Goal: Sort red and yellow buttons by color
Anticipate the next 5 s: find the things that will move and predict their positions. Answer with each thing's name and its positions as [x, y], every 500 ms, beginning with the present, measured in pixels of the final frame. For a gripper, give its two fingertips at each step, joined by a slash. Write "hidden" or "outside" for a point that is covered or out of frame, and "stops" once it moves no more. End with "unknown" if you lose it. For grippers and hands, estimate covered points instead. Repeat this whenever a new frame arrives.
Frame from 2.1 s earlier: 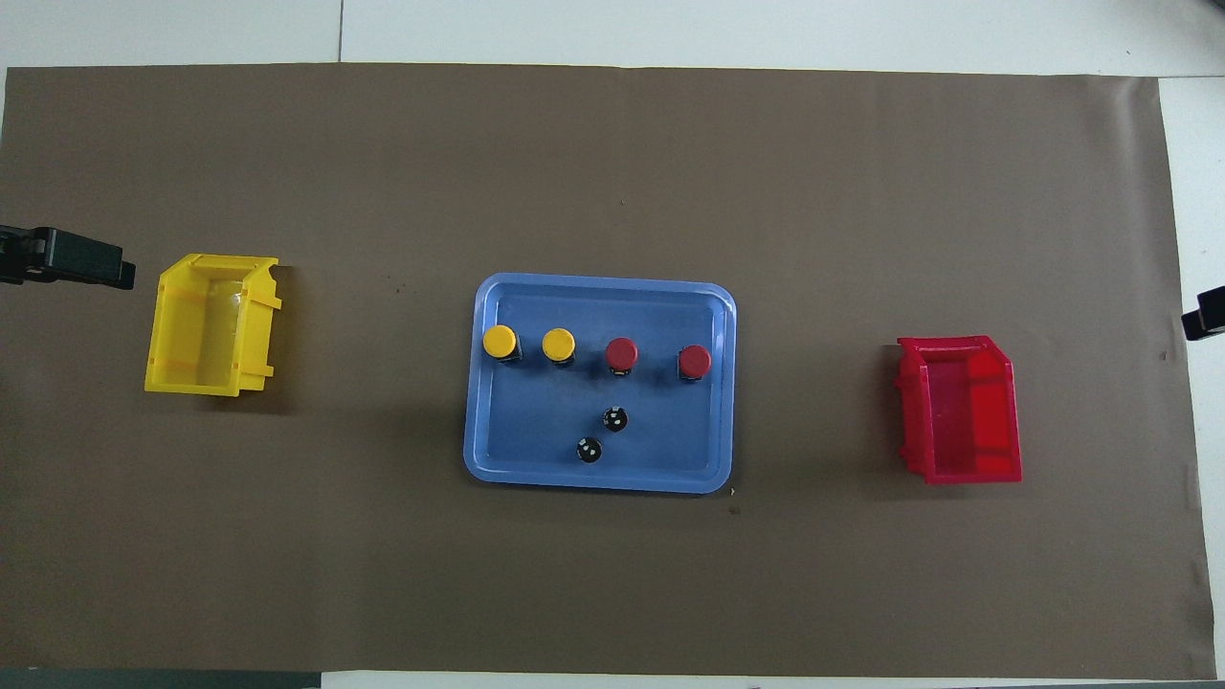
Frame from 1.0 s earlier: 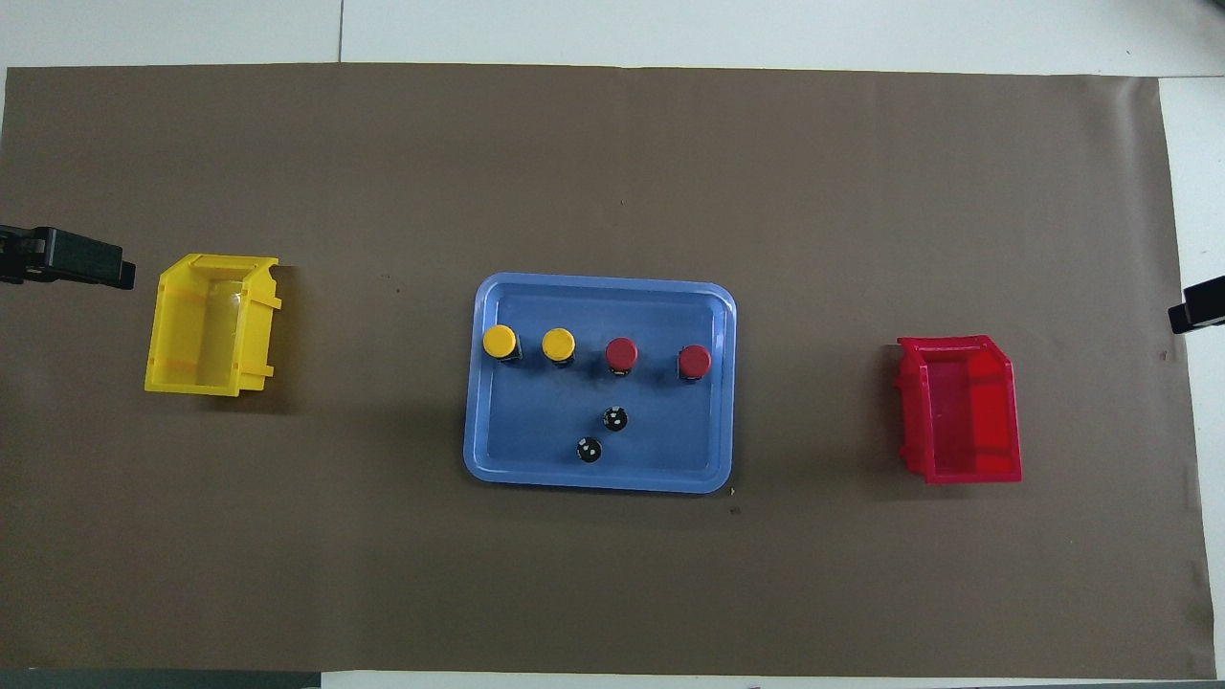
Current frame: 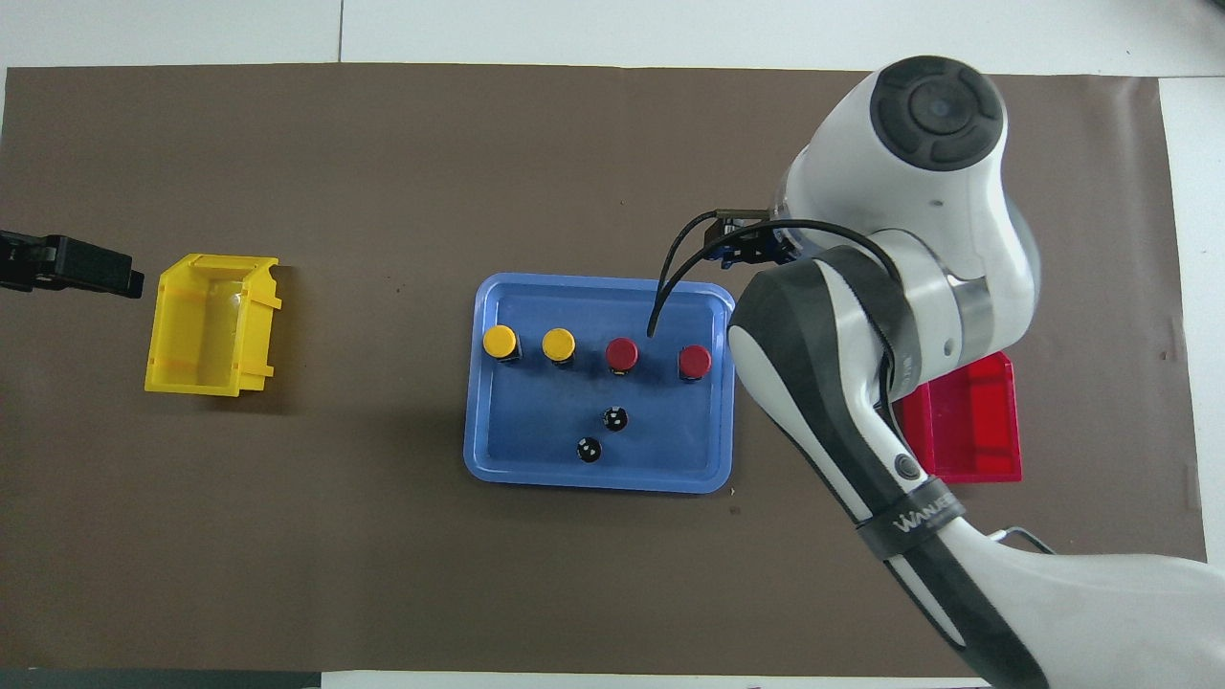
red push button: [693, 362] [693, 362] [693, 362] [693, 362] hidden [693, 358] [843, 358] [978, 411] [985, 436] [968, 438] [961, 441]
robot's left gripper: [128, 282]/[25, 277] [128, 283]/[25, 278] [129, 283]/[26, 278] [129, 282]/[26, 279] [121, 279]/[18, 277] [107, 276]/[3, 276] [175, 242]/[74, 249] [419, 244]/[335, 255] [521, 301]/[452, 304] [522, 338]/[467, 338] [518, 338]/[470, 339]
robot's right gripper: [812, 265]/[730, 259] [750, 315]/[677, 312] [731, 337]/[666, 336] [727, 353]/[672, 353] [720, 360]/[673, 361] [709, 355]/[678, 356] [843, 328]/[805, 329] [1047, 409]/[1011, 415] [1022, 429]/[990, 435] [1000, 430]/[969, 436] [980, 429]/[950, 435]

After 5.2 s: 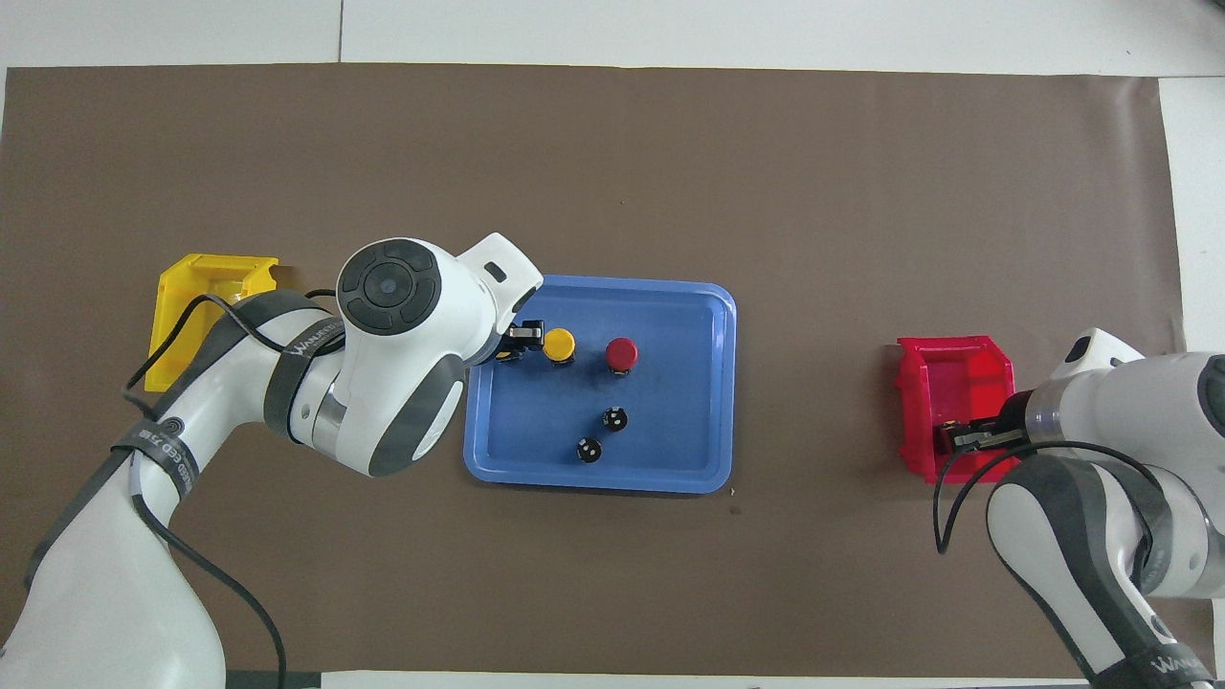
red push button: [620, 356] [620, 356] [620, 356] [620, 356] [620, 356] [620, 356] [620, 356] hidden hidden hidden [900, 356]
yellow push button: [502, 343] [503, 346] [476, 348] [345, 323] [208, 296] [195, 314] [205, 337] [207, 344] [207, 344] [207, 344] hidden
robot's left gripper: [519, 338]/[471, 338] [511, 336]/[481, 337] [488, 337]/[455, 338] [308, 288]/[274, 288] [187, 277]/[153, 273] [186, 304]/[153, 299] [204, 331]/[173, 327] [214, 337]/[164, 330] [209, 323]/[134, 313] [206, 271]/[123, 262] [480, 285]/[402, 288]
robot's right gripper: [979, 430]/[949, 436] [979, 433]/[949, 439] [987, 424]/[950, 432] [981, 365]/[932, 373] [781, 296]/[720, 292] [643, 328]/[590, 325] [648, 331]/[597, 328] [648, 340]/[604, 338] [639, 352]/[597, 350] [665, 338]/[633, 337] [843, 330]/[806, 331]

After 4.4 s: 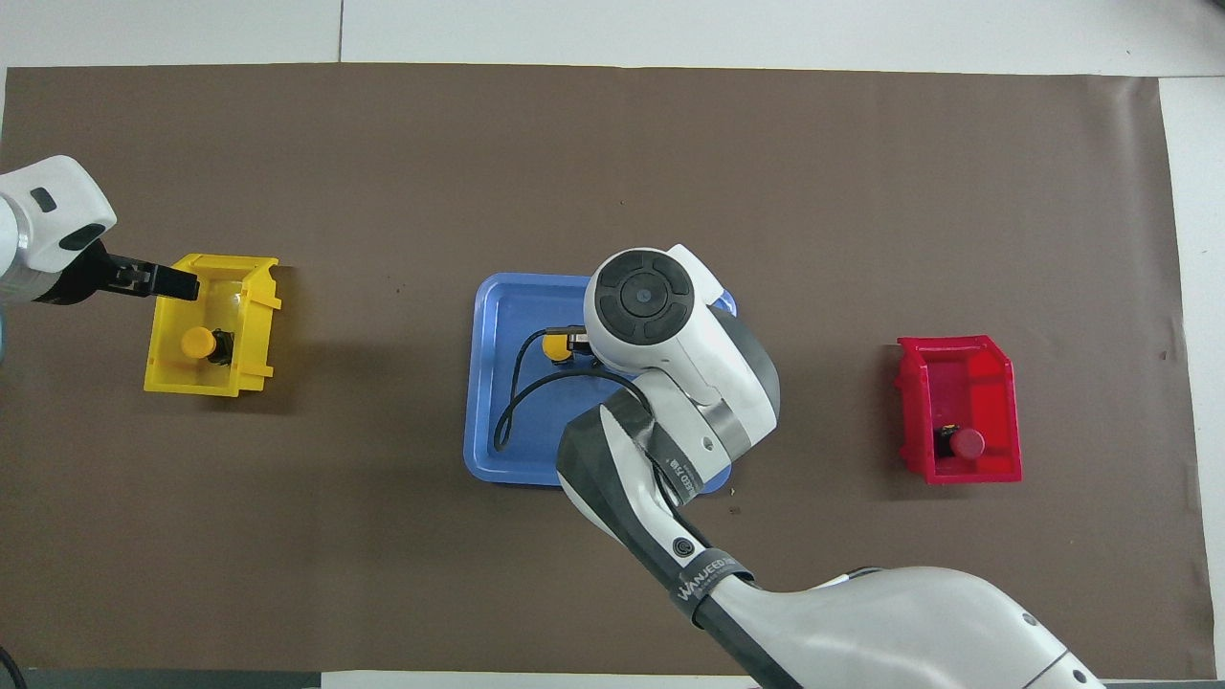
red push button: hidden hidden [911, 361] [941, 376] [966, 389] [960, 395] stops
yellow push button: [559, 346] [559, 346] [559, 346] hidden hidden [389, 270] [205, 231] [199, 256] [205, 277] [202, 284] [209, 288]
robot's left gripper: [187, 288]/[107, 277] [430, 273]/[349, 275] [577, 322]/[503, 324] [588, 334]/[528, 335] [582, 331]/[551, 335] [423, 239]/[388, 244] [197, 204]/[162, 207] [204, 236]/[171, 237] [224, 265]/[192, 266] [213, 269]/[182, 270] [222, 273]/[192, 273]
robot's right gripper: [644, 350]/[613, 349] [803, 319]/[766, 319] [975, 351]/[939, 356] [1007, 360]/[975, 364] [989, 377]/[958, 382] [978, 385]/[948, 391] [974, 389]/[944, 394] [974, 390]/[941, 396] [1004, 367]/[951, 377] [1088, 325]/[1002, 332] [1188, 310]/[1089, 312]

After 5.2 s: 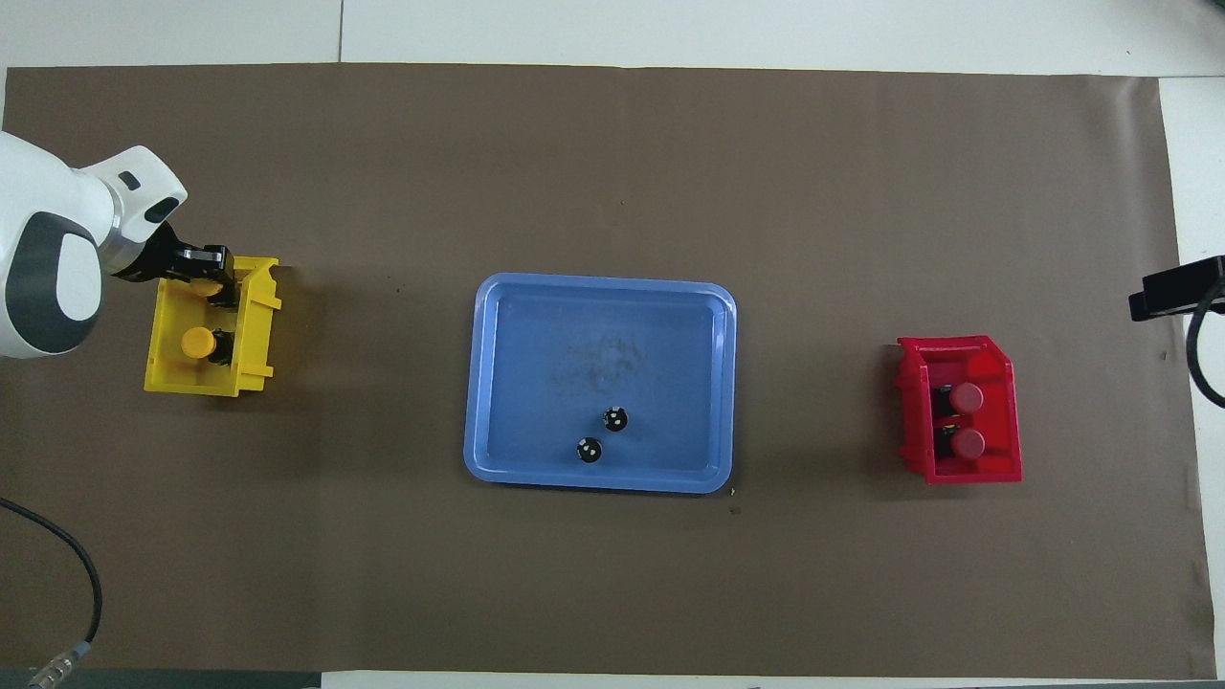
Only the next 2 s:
robot's left gripper: [224, 273]/[193, 273] [232, 277]/[191, 276] [225, 276]/[182, 275] [201, 256]/[137, 254] [173, 232]/[86, 228]
robot's right gripper: outside/[1136, 307] outside/[1156, 305] outside/[1167, 307] outside/[1163, 314] outside/[1161, 317]

